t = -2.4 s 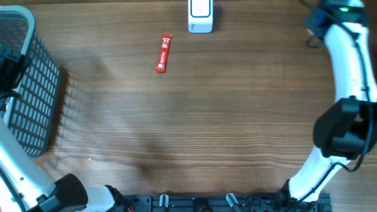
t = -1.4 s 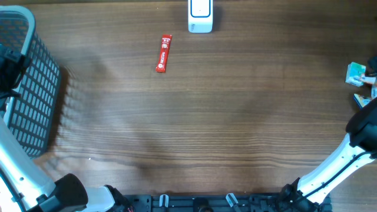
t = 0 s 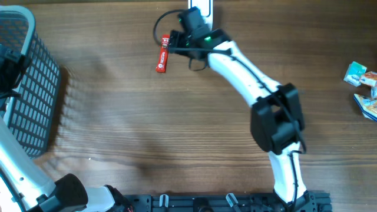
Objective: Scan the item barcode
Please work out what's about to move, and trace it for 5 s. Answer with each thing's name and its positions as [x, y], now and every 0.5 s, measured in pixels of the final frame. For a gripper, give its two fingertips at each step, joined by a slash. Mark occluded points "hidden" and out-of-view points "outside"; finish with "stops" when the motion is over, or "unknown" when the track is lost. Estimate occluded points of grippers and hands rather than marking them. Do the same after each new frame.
red Nescafe sachet: [164, 54] [164, 53] [163, 52] [164, 52] [178, 53] [200, 64] [213, 88] [216, 93] [216, 93] [216, 92] [220, 90]
robot's right gripper: [170, 44]/[194, 50] [150, 52]/[168, 56] [156, 60]/[171, 63] [167, 63]/[167, 63] [180, 69]/[180, 69] [213, 67]/[213, 67] [224, 102]/[225, 102] [226, 84]/[244, 89] [203, 99]/[219, 91] [211, 95]/[220, 91] [220, 88]/[220, 88]

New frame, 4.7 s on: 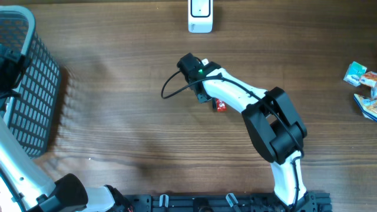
red Nescafe sachet: [216, 92] [222, 88] [223, 81] [232, 67] [236, 57] [236, 53] [236, 53] [230, 46] [220, 34] [209, 23] [211, 11]
robot's left gripper: [3, 101]/[23, 65] [3, 101]/[23, 65] [3, 101]/[23, 65] [3, 101]/[23, 65] [3, 101]/[23, 65] [8, 99]/[27, 63] [13, 98]/[31, 63] [28, 90]/[47, 57] [40, 81]/[61, 50] [50, 78]/[74, 50] [65, 76]/[90, 50]
robot's right gripper: [215, 91]/[217, 90] [220, 89]/[220, 89] [222, 76]/[222, 76] [235, 65]/[235, 65] [236, 52]/[236, 52] [236, 51]/[236, 51] [236, 51]/[236, 51] [235, 50]/[235, 50] [229, 35]/[229, 35] [211, 21]/[211, 21] [210, 6]/[210, 6]

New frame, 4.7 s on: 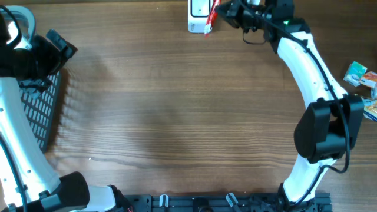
red Nescafe sachet: [212, 12] [210, 11] [208, 9] [210, 10] [309, 16] [362, 64] [359, 74] stops
robot's left gripper: [52, 78]/[76, 50] [72, 75]/[98, 51] [78, 78]/[105, 56] [78, 78]/[105, 56] [78, 80]/[105, 58] stops
robot's right gripper: [216, 9]/[216, 9] outside [207, 5]/[207, 5] [211, 10]/[211, 10] [322, 7]/[323, 8] outside [369, 56]/outside outside [323, 82]/[349, 107] [317, 84]/[336, 114] [323, 77]/[342, 107]

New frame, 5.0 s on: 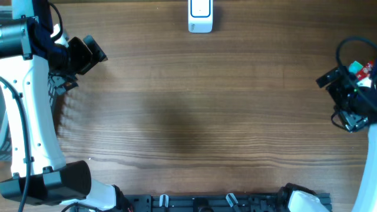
robot's left gripper: [79, 82]/[106, 59] [79, 82]/[106, 59] [79, 82]/[106, 59] [79, 82]/[106, 59] [79, 82]/[106, 59] [79, 82]/[106, 59] [79, 82]/[106, 59] [80, 78]/[107, 57] [97, 56]/[133, 49] [99, 90]/[132, 91] [93, 99]/[127, 101]
robot's right gripper: [323, 77]/[342, 107] [302, 85]/[336, 93] [265, 107]/[297, 97] [271, 106]/[304, 101] [272, 106]/[304, 105] stops

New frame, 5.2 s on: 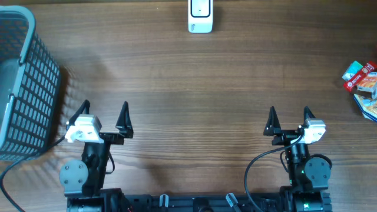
robot's left gripper: [89, 100]/[123, 102] [87, 102]/[122, 104] [93, 106]/[126, 107] [108, 111]/[138, 114] [108, 111]/[138, 114] [104, 112]/[135, 113] [97, 114]/[128, 111] stops

